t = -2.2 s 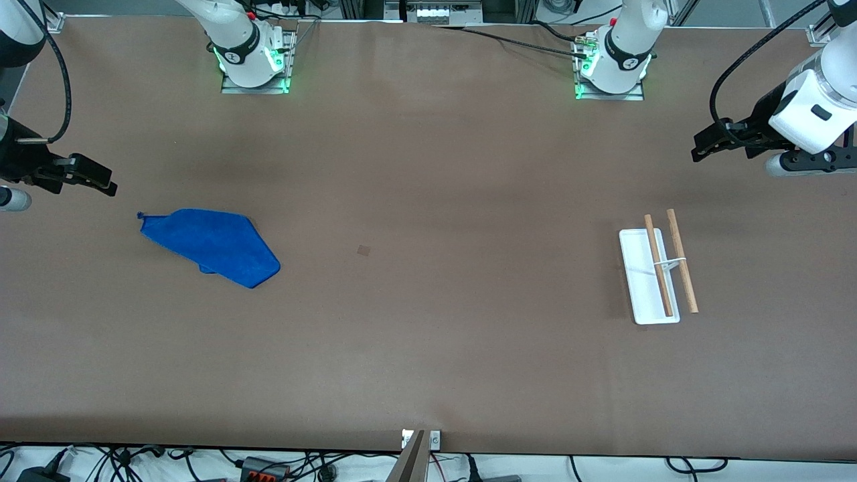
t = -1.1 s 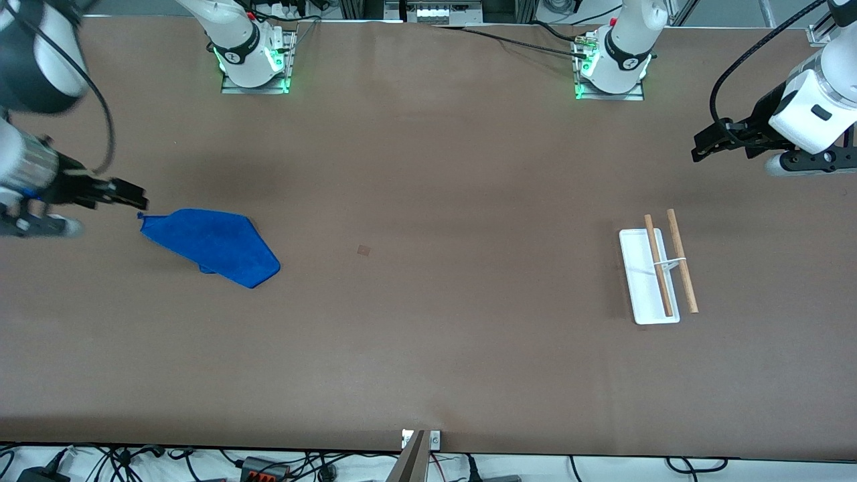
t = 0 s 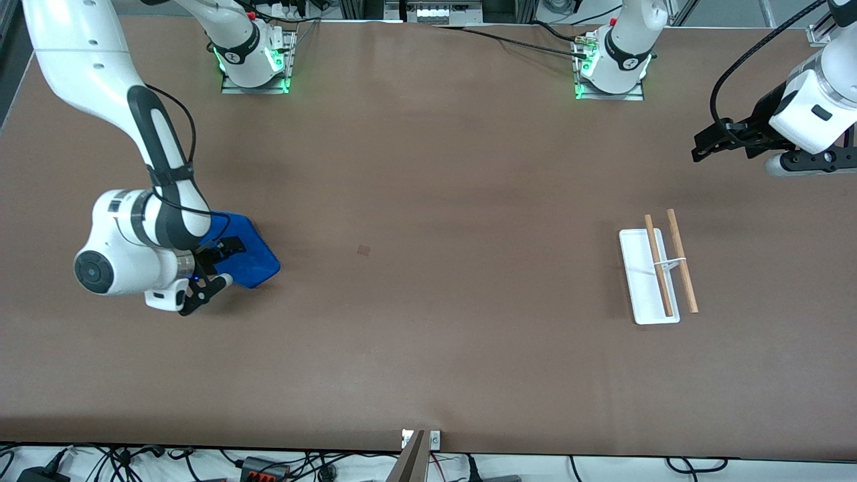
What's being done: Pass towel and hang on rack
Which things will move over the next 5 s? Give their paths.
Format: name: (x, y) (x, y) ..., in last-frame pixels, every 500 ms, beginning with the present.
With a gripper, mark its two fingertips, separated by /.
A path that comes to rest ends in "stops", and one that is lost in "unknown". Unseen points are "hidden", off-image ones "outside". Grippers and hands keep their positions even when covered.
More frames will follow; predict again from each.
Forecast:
blue towel: (217, 244) (217, 244) (217, 244) (217, 244) (217, 244) (222, 247) (284, 265) (360, 240) (426, 211) (454, 195) (460, 191)
robot's left gripper: (695, 157)/(744, 154) (695, 157)/(744, 154) (695, 157)/(744, 154) (695, 157)/(744, 154) (695, 157)/(744, 154) (695, 157)/(744, 154) (695, 157)/(745, 154) (695, 156)/(745, 154) (691, 153)/(740, 154) (673, 152)/(717, 167) (629, 174)/(655, 205)
robot's right gripper: (213, 268)/(240, 248) (229, 289)/(247, 263) (237, 287)/(252, 263) (242, 286)/(252, 269) (245, 283)/(248, 277) (248, 282)/(248, 281) (280, 261)/(280, 260) (351, 212)/(352, 212) (428, 175)/(429, 175) (459, 159)/(459, 159) (465, 156)/(466, 156)

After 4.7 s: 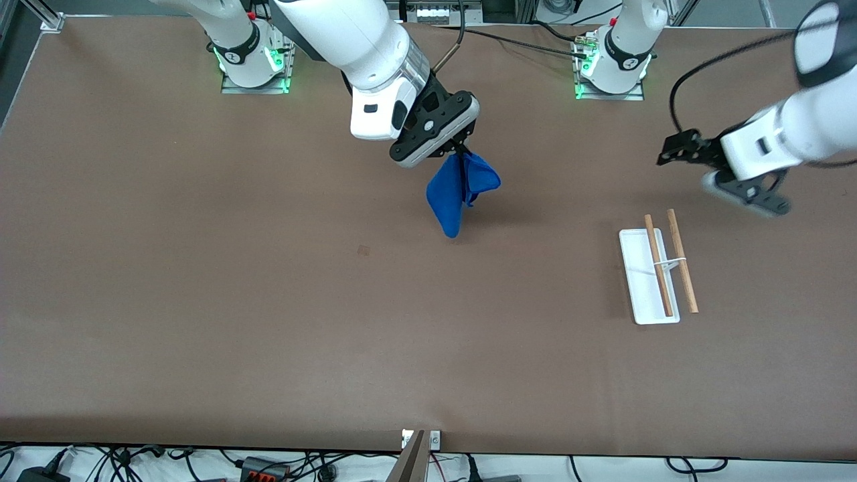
blue towel: (459, 189) (461, 191) (470, 187) (480, 183) (491, 178) (489, 179) (487, 180) stops
robot's left gripper: (661, 160)/(703, 178) (619, 181)/(640, 216) (567, 191)/(575, 228) (520, 198)/(527, 235) (500, 189)/(505, 227) (509, 173)/(512, 211) (520, 161)/(520, 199) (503, 157)/(503, 196) (490, 158)/(491, 196) (475, 169)/(476, 187) (479, 182)/(480, 183)
robot's right gripper: (464, 156)/(465, 155) (466, 157)/(466, 156) (466, 157)/(467, 156) (489, 149)/(490, 148) (499, 144)/(500, 143) stops

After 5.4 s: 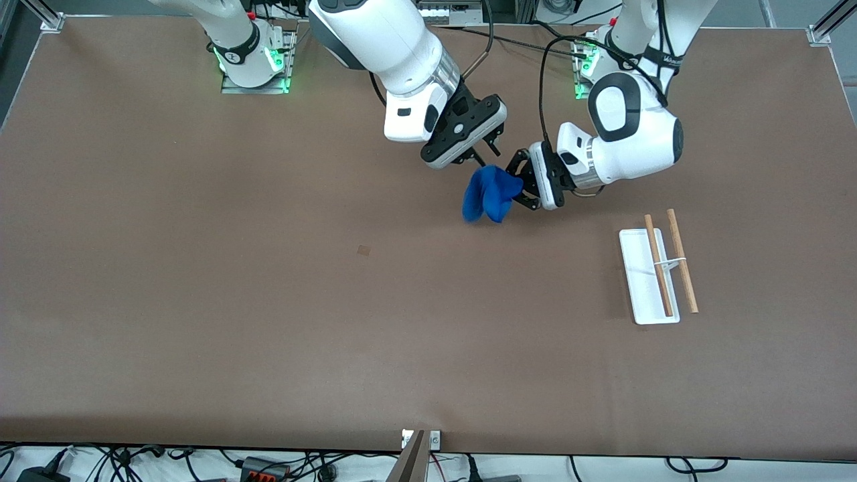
blue towel: (490, 194) (516, 214) (537, 208) (580, 207) (631, 228) (647, 237) (658, 242) (668, 248) (673, 252) (660, 253) (657, 254)
robot's left gripper: (493, 188)/(493, 189) (511, 188)/(511, 188) (542, 173)/(542, 174) (602, 176)/(603, 176) (656, 189)/(657, 189) (684, 219)/(684, 220) (718, 234)/(719, 235) (737, 246)/(738, 247) (735, 254)/(735, 255) (725, 248)/(741, 262) (720, 234)/(751, 262)
robot's right gripper: (483, 162)/(495, 154) (414, 180)/(458, 156) (282, 222)/(332, 215) (188, 248)/(236, 253) (115, 247)/(163, 257) (79, 242)/(130, 249) (49, 226)/(100, 230) (62, 212)/(113, 215) (73, 182)/(123, 185) (73, 178)/(123, 181) (67, 168)/(118, 171)

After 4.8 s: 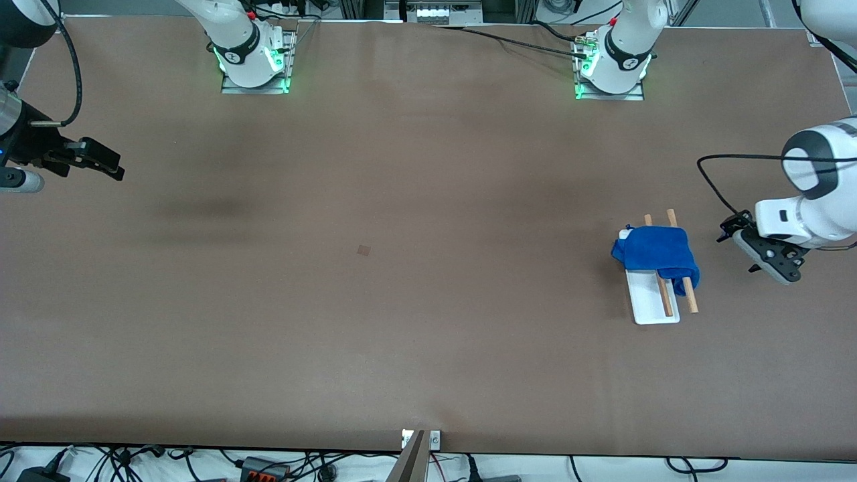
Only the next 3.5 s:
robot's left gripper: (721, 242)/(748, 268) (727, 213)/(760, 242) (726, 188)/(767, 209) (731, 165)/(777, 174) (734, 140)/(785, 148) (731, 139)/(782, 147) stops

